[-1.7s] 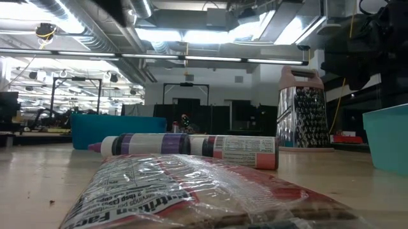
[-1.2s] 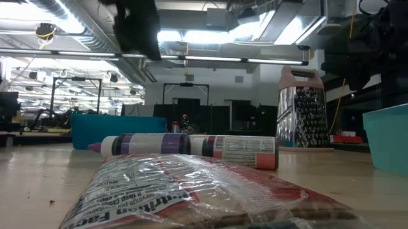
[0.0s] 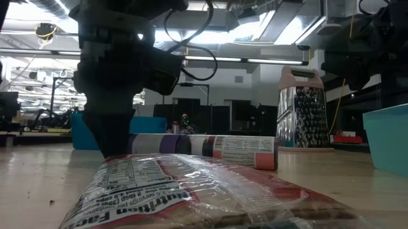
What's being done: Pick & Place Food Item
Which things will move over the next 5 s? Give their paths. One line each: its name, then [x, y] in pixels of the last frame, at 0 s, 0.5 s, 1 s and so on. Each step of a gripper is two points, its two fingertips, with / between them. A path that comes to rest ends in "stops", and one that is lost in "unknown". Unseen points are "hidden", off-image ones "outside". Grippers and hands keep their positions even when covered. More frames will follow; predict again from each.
red and clear food bag: [207, 198] [207, 198] [213, 198] [222, 200] [222, 158] [220, 109] [216, 63] [176, 48] [135, 59] [123, 98] [124, 107]
robot's left gripper: [115, 172]/[119, 162] [116, 177]/[121, 162] [116, 174]/[119, 164] [120, 164]/[120, 164] [170, 102]/[170, 102] [210, 22]/[210, 22] [198, 7]/[198, 7] [165, 8]/[165, 8] [125, 18]/[125, 18] [117, 72]/[117, 72] [124, 75]/[124, 75]

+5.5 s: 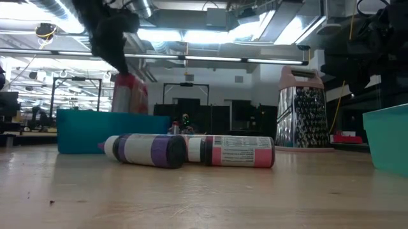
red and clear food bag: [129, 107] [120, 123] hidden hidden hidden hidden hidden hidden hidden hidden hidden
blue plastic bin: [112, 132] [142, 133] stops
purple squeeze bottle: [145, 150] [145, 150] [145, 150] [145, 150] [145, 150] [145, 150] [145, 150] [145, 150] [186, 103] [226, 57] [270, 19]
pink squeeze bottle: [228, 151] [228, 151] [228, 151] [228, 151] [228, 151] [228, 151] [228, 151] [228, 151] [235, 152] [242, 152] [247, 152]
robot's left gripper: [127, 76]/[127, 76] [104, 107]/[104, 107] [112, 102]/[115, 104] [163, 54]/[164, 44] [163, 76]/[159, 69] [143, 105]/[129, 110] [132, 128]/[113, 135] [151, 125]/[137, 131] [143, 143]/[126, 150] [172, 140]/[166, 142] [282, 25]/[282, 20]
robot's right gripper: [327, 59]/[321, 74] [327, 59]/[321, 74] [327, 59]/[321, 74] [327, 59]/[321, 74] [327, 59]/[321, 74] [328, 58]/[322, 73] [328, 58]/[322, 74] [335, 53]/[324, 72] [329, 58]/[319, 75] stops

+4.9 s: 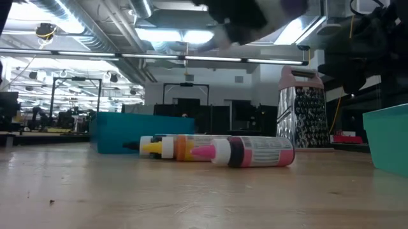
purple squeeze bottle: [258, 19] [316, 22] [351, 25] [354, 23] hidden hidden hidden hidden hidden hidden hidden
mint green plastic bin: [392, 140] [392, 140] [392, 140] [392, 140] [392, 140] [392, 140] [387, 140] [371, 139] [352, 137] [333, 136] [332, 136]
robot's left gripper: [265, 32]/[264, 28] [324, 25]/[326, 20] [367, 26]/[371, 22] outside outside outside outside outside [381, 131]/[388, 130] [345, 139]/[348, 141] [352, 113]/[361, 116]

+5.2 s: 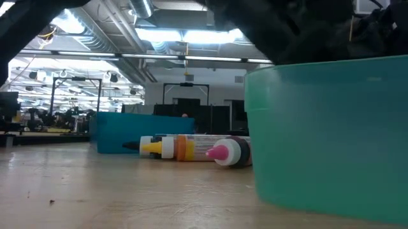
yellow squeeze bottle: [193, 148] [193, 148] [193, 148] [193, 147] [193, 142] [205, 111] [238, 51] [266, 31] [281, 29] [290, 27] hidden
robot's left gripper: [348, 103]/[357, 106] [231, 63]/[235, 60] [199, 130]/[200, 134] [217, 143]/[223, 145] [210, 161]/[213, 166] [228, 119]/[230, 120] [261, 51]/[264, 47] [280, 33]/[284, 28] [292, 18]/[295, 11] [329, 43]/[335, 37] [383, 35]/[390, 27]
robot's right gripper: [327, 62]/[318, 78] [327, 65]/[319, 80] [327, 65]/[319, 80] [327, 65]/[319, 81] [327, 66]/[319, 82] [327, 63]/[318, 78] [332, 38]/[319, 58] outside outside outside outside

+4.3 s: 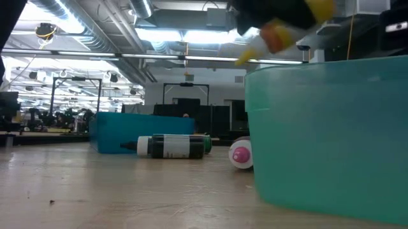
robot's left gripper: [305, 32]/[310, 26] [358, 50]/[364, 43] [383, 96]/[389, 93] [366, 120]/[371, 121] [360, 92]/[379, 91] [255, 97]/[266, 99] [213, 99]/[218, 106] [218, 112]/[220, 118] [203, 72]/[205, 58] [186, 109]/[188, 107] [182, 142]/[185, 146]

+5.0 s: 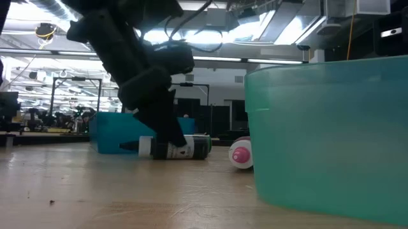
black squeeze bottle: [168, 147] [170, 144] [188, 120] [253, 64] [280, 74] hidden hidden hidden hidden hidden hidden
robot's left gripper: [182, 142]/[185, 146] [181, 153]/[184, 156] [212, 117]/[215, 115] [268, 48]/[270, 43] [330, 92]/[334, 93] [355, 93]/[362, 93] outside [389, 125]/[403, 126] [379, 127]/[406, 126] [313, 28]/[330, 21] [271, 32]/[280, 27]

